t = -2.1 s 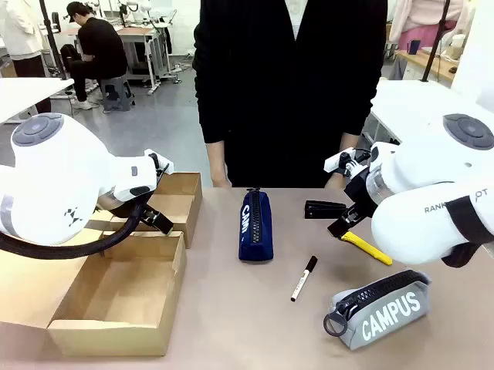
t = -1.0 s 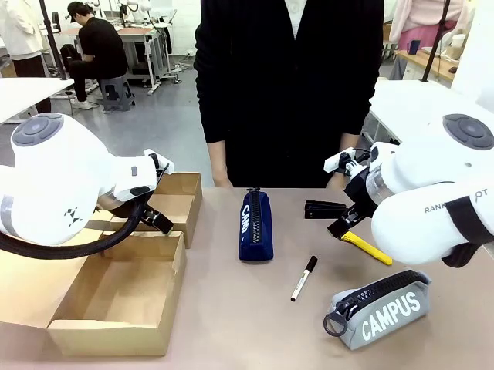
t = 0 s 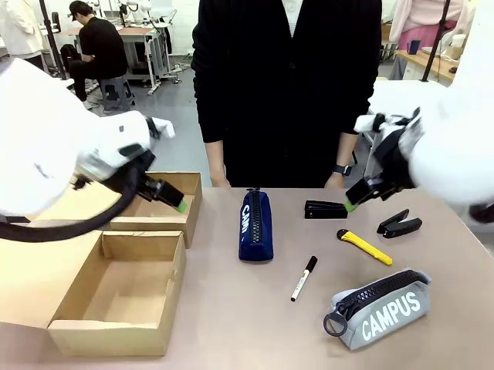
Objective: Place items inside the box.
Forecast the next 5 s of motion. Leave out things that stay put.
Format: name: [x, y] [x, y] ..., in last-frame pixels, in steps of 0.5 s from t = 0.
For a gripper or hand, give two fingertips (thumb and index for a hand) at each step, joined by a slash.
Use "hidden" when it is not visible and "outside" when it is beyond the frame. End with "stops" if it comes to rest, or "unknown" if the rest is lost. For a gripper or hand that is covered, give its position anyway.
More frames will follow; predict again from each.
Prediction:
yellow utility knife: [365, 247] [365, 247] [365, 247] [365, 247] [365, 247] [364, 245] [363, 244] [284, 229] [205, 214] [158, 206] [159, 208]
hand on the left: [230, 193]/[222, 205] [231, 193]/[224, 205] [232, 193]/[225, 205] [232, 193]/[225, 205] [232, 193]/[225, 205] [230, 192]/[222, 204] [228, 190]/[220, 203] [205, 195]/[194, 204] [181, 200]/[168, 206] [186, 193]/[174, 198] [232, 167]/[226, 176]
hand on the right: [324, 190]/[330, 202] [324, 190]/[329, 202] [322, 190]/[327, 201] [320, 188]/[325, 199] [317, 187]/[323, 197] [341, 219]/[353, 230] [365, 251]/[384, 263] [345, 226]/[359, 234] [325, 200]/[334, 205] [311, 186]/[317, 191] [308, 190]/[314, 201]
robot's left gripper: [186, 212]/[158, 199] [111, 159]/[96, 175] outside outside stops
robot's right gripper: [374, 200]/[343, 210] [444, 172]/[424, 147] outside outside outside outside outside outside outside [443, 203]/[439, 224] [433, 202]/[435, 226]

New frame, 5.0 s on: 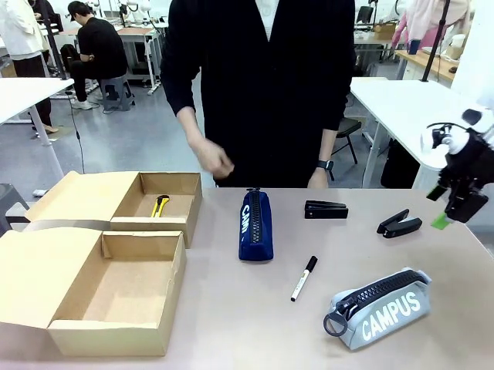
navy blue pencil case: [255, 226] [255, 226] [255, 226] [255, 226] [255, 226] [255, 226] [255, 226] [248, 190] [183, 164] [174, 197] [180, 203]
black stapler: [399, 224] [399, 224] [399, 224] [399, 224] [399, 224] [401, 224] [409, 221] [428, 215] [408, 220] [383, 222] [251, 230]
hand on the left: [232, 167]/[226, 176] [213, 193]/[206, 206] [208, 194]/[201, 208] [213, 192]/[207, 206] [225, 190]/[218, 202] [267, 173]/[262, 183] [266, 208]/[258, 222] [240, 168]/[241, 188] [178, 150]/[175, 164] [174, 180]/[170, 191] [183, 191]/[177, 201]
robot's right gripper: [433, 202]/[435, 226] [408, 200]/[419, 224] [397, 211]/[408, 235] [391, 217]/[403, 241] [395, 229]/[399, 236] [395, 225]/[401, 236] [405, 224]/[410, 234] [427, 219]/[428, 229] [406, 226]/[406, 236] [390, 226]/[388, 234] [235, 243]/[218, 243]

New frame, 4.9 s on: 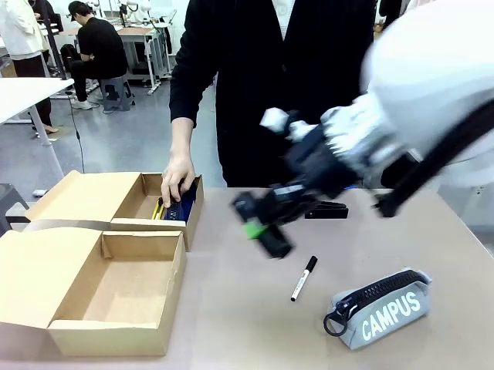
black stapler: [262, 226] [206, 244] [151, 263] [147, 264] [139, 267] [137, 271] [128, 305] [113, 318] stops
black stapler: [326, 210] [326, 210] [326, 210] hidden hidden hidden hidden hidden [326, 210] [326, 210] [313, 209]
hand on the left: [184, 190]/[178, 200] [179, 192]/[172, 203] [174, 194]/[165, 205] [191, 158]/[184, 169] outside outside outside outside outside outside [231, 188]/[223, 199]
robot's right gripper: [267, 233]/[254, 234] [158, 265]/[137, 264] [154, 266]/[133, 266] [153, 269]/[131, 263] [151, 272]/[129, 266] [152, 276]/[116, 266] [158, 274]/[117, 262] [160, 271]/[114, 258] [154, 270]/[105, 258] [141, 239]/[96, 213] [210, 242]/[179, 212]

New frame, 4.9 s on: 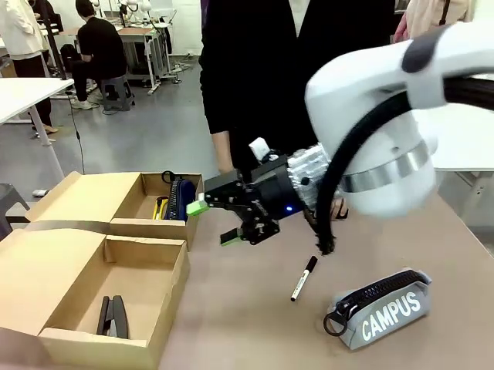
black stapler: [326, 210] [261, 207] [197, 205] [145, 206] stops
white marker with black cap: [304, 278] [304, 278] [304, 278] [304, 278] [304, 278] [304, 278] [304, 278] [304, 278] [304, 278] [304, 278] [299, 256]
hand on the left: [237, 187]/[230, 199] [207, 192]/[197, 202] [177, 197]/[164, 204] [154, 207]/[137, 211] [180, 183]/[168, 191] [235, 181]/[229, 188] [225, 184]/[219, 193] [215, 188]/[209, 199] [209, 190]/[203, 203] [222, 189]/[216, 201] [228, 185]/[223, 196]
hand on the right: [321, 203]/[333, 219] [321, 197]/[331, 211] [322, 192]/[329, 203] [328, 188]/[333, 200] [319, 188]/[325, 200] [311, 190]/[317, 200] [310, 190]/[317, 200] [310, 190]/[316, 200] [309, 189]/[315, 198] [303, 183]/[310, 187] [297, 193]/[304, 198]
robot's right gripper: [218, 242]/[189, 212] [200, 241]/[168, 214] [219, 244]/[192, 212] [385, 164]/[400, 114] outside outside outside outside outside [462, 213]/[477, 213] [455, 201]/[457, 213]

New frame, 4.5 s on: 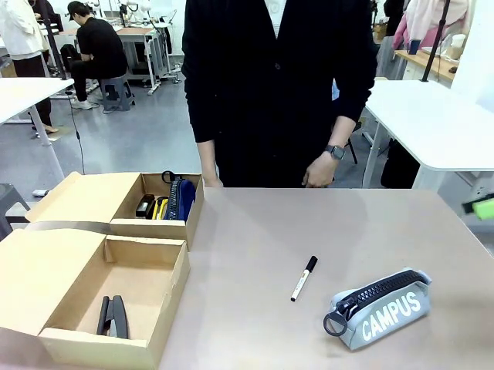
white marker with black cap: [304, 278] [299, 256] [294, 235] [289, 213] [262, 168] [224, 185] [186, 201] [163, 211] stops
gray CAMPUS pencil case: [381, 308] [381, 308] [381, 308] [381, 308] [381, 308] [381, 308] [381, 308] [382, 310] [386, 313] [349, 280] [301, 239]
hand on the left: [222, 189]/[216, 201] [228, 185]/[223, 196] [234, 181]/[229, 191] [239, 177]/[235, 186] [265, 160]/[265, 180] [243, 162]/[240, 178] [222, 164]/[216, 177] [211, 172]/[203, 183] [215, 187]/[208, 199] [211, 191]/[204, 203] [204, 192]/[199, 205]
hand on the right: [303, 183]/[310, 187] [297, 193]/[304, 198] [292, 203]/[298, 209] [286, 213]/[293, 220] [264, 161]/[264, 166] [289, 172]/[292, 180] [314, 184]/[319, 194] [325, 190]/[331, 202] [313, 190]/[320, 201] stops
robot's right gripper: [462, 213]/[477, 213] [455, 201]/[457, 213] [445, 210]/[451, 229] [481, 225]/outside [444, 226]/[460, 253] [400, 240]/[419, 272] [374, 283]/[397, 314] [384, 310]/[392, 321] [392, 314]/[393, 315] [386, 307]/[387, 309] [327, 260]/[326, 261]

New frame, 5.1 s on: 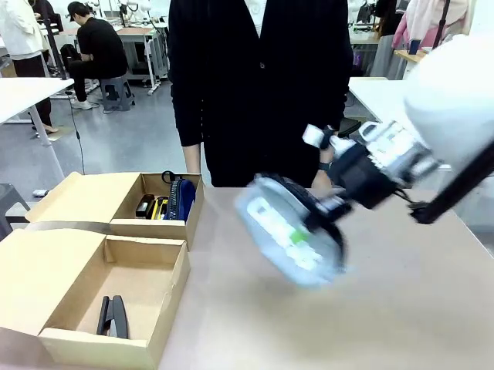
gray CAMPUS pencil case: [292, 230] [239, 227] [187, 223] hidden hidden [174, 203] [180, 209] [186, 215] [192, 222] [204, 214] [219, 198]
cardboard box with hinged lid: [124, 207] [124, 207] [124, 207] [124, 207] [124, 207] [139, 187] [144, 193] [149, 199] [154, 204] stops
hand on the left: [203, 193]/[198, 206] [189, 179]/[185, 191] [176, 166]/[172, 177] [144, 153]/[135, 172] [125, 150]/[127, 165] [127, 137]/[133, 146] [147, 143]/[148, 151] [167, 149]/[163, 156] [186, 155]/[178, 160] [197, 160]/[188, 167] [201, 165]/[195, 176]
hand on the right: [311, 190]/[317, 202] outside outside [134, 159]/[126, 178] [90, 182]/[93, 194] [102, 174]/[87, 191] [137, 176]/[123, 194] [171, 178]/[159, 196] [206, 180]/[196, 199] outside outside
robot's right gripper: [296, 243]/[295, 243] [193, 247]/[191, 247] [196, 238]/[194, 237] [116, 240]/[113, 238] [106, 283]/[103, 282] [154, 191]/[152, 188] [164, 199]/[162, 197] [164, 199]/[162, 197] [193, 229]/[191, 227] [212, 197]/[210, 195] [219, 198]/[217, 195]

